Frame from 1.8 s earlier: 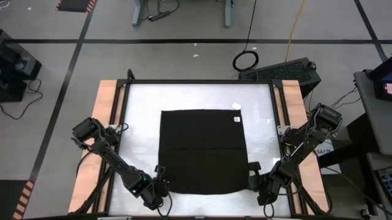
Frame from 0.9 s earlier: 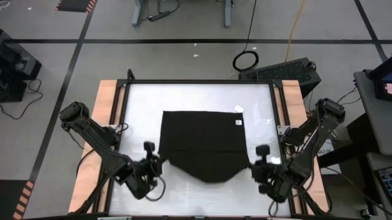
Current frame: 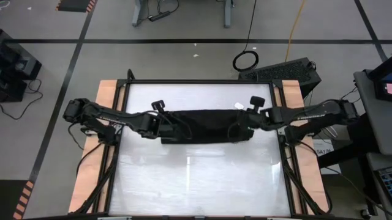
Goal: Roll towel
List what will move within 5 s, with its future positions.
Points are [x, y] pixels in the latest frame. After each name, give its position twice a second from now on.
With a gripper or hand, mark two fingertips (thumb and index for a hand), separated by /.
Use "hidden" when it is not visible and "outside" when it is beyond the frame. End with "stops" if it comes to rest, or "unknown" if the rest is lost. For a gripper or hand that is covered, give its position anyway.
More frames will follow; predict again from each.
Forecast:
robot's left gripper: [173, 112]/[173, 112] [174, 113]/[174, 114] [169, 116]/[171, 124] [166, 136]/[166, 142] [166, 138]/[166, 144] [164, 137]/[164, 143] [163, 137]/[163, 142] [165, 135]/[165, 140] [163, 138]/[163, 144] [169, 135]/[168, 141] [168, 138]/[167, 143]
robot's right gripper: [243, 113]/[243, 113] [241, 112]/[241, 112] [245, 114]/[247, 109] [243, 131]/[243, 126] [243, 136]/[242, 132] [243, 140]/[243, 135] [241, 135]/[241, 134] stops

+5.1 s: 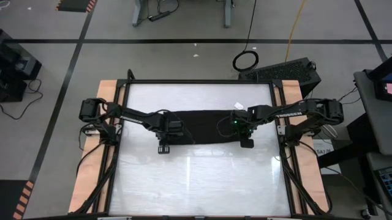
black towel: [205, 127] [206, 127] [210, 128] [212, 123] [207, 109] [211, 129] [212, 134] [212, 134] [212, 134] [209, 137] [205, 143]
robot's left gripper: [168, 138]/[168, 142] [167, 137]/[167, 137] [171, 125]/[171, 125] [171, 96]/[171, 96] [171, 98]/[171, 98] [167, 137]/[165, 144] [173, 142]/[172, 149] [172, 144]/[171, 149] [171, 144]/[171, 145] [175, 153]/[175, 153] [171, 168]/[171, 168]
robot's right gripper: [240, 135]/[240, 135] [243, 136]/[243, 136] [243, 127]/[243, 127] [247, 102]/[247, 102] [248, 114]/[248, 114] [248, 148]/[246, 143] [240, 151]/[239, 146] [239, 153]/[237, 148] [238, 153]/[237, 148] [237, 151]/[235, 145] [231, 151]/[229, 145]

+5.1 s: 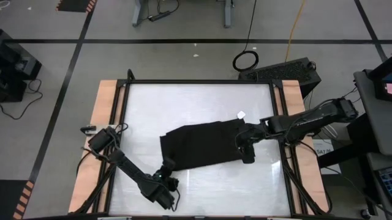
robot's left gripper: [171, 167]/[171, 167] [166, 164]/[166, 164] [165, 167]/[165, 167] [162, 165]/[162, 165] [161, 165]/[161, 165] [159, 168]/[159, 168] [158, 167]/[157, 170] [157, 148]/[160, 157] [165, 130]/[169, 136] [167, 122]/[170, 127] [169, 126]/[171, 131]
robot's right gripper: [229, 152]/[228, 146] [229, 153]/[228, 148] [224, 151]/[223, 145] [212, 138]/[211, 132] [228, 124]/[228, 119] [234, 125]/[235, 121] [239, 129]/[239, 127] [238, 126]/[239, 121] [236, 140]/[236, 134] [234, 145]/[233, 140] [235, 146]/[234, 141]

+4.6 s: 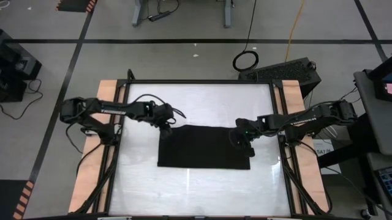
black towel: [205, 147] [204, 147] [204, 147] [198, 149] [192, 151] [189, 152] [187, 153] stops
passerby's hand: outside outside outside [67, 11]/[66, 16] [109, 21]/[106, 26] [166, 18]/[163, 23] outside outside outside outside outside
robot's left gripper: [167, 122]/[169, 127] [169, 126]/[171, 131] [171, 130]/[171, 130] [164, 133]/[164, 133] [151, 138]/[151, 138] [153, 140]/[153, 141] [160, 161]/[160, 161] [151, 172]/[151, 172] [149, 163]/[149, 163] stops
robot's right gripper: [234, 146]/[233, 140] [235, 146]/[234, 141] [235, 146]/[234, 141] [236, 146]/[235, 141] [235, 147]/[234, 142] [230, 154]/[229, 149] [231, 157]/[228, 151] [231, 157]/[229, 151] [228, 157]/[226, 152] [229, 153]/[227, 148] [227, 151]/[225, 148]

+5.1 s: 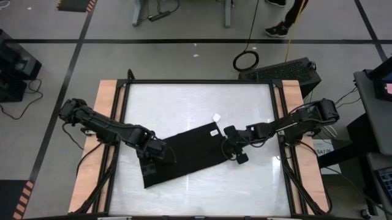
black towel: [186, 155] [186, 155] [187, 155] [187, 155] [187, 155] [188, 155] [190, 156] [194, 157] [191, 158] stops
robot's right gripper: [226, 151]/[226, 148] [229, 153]/[228, 150] [229, 152]/[227, 148] [228, 149]/[228, 147] [228, 149]/[227, 146] [229, 148]/[229, 148] [232, 145]/[232, 145] [238, 144]/[238, 143] [236, 144]/[235, 140] [230, 152]/[228, 148] [227, 152]/[226, 150]

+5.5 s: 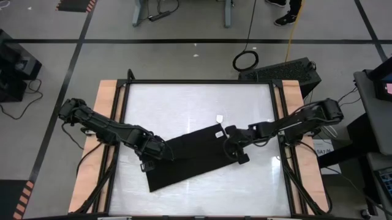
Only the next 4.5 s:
black towel: [190, 158] [190, 158] [190, 158] [190, 158] [190, 158] [189, 158] [190, 158] [190, 157] [191, 155] [194, 148]
robot's left gripper: [148, 155]/[148, 155] [148, 155]/[148, 155] [151, 168]/[151, 168] [148, 166]/[148, 167] [145, 160]/[145, 160] [146, 151]/[146, 152] [144, 145]/[146, 150] [164, 154]/[165, 160] [173, 151]/[173, 157] [179, 135]/[179, 141]
robot's right gripper: [226, 150]/[226, 150] [226, 147]/[226, 147] [232, 144]/[232, 144] [232, 143]/[232, 143] [224, 137]/[224, 137] [221, 129]/[221, 129] [221, 127]/[221, 123] [224, 152]/[221, 147] [232, 160]/[230, 155] [233, 170]/[231, 165]

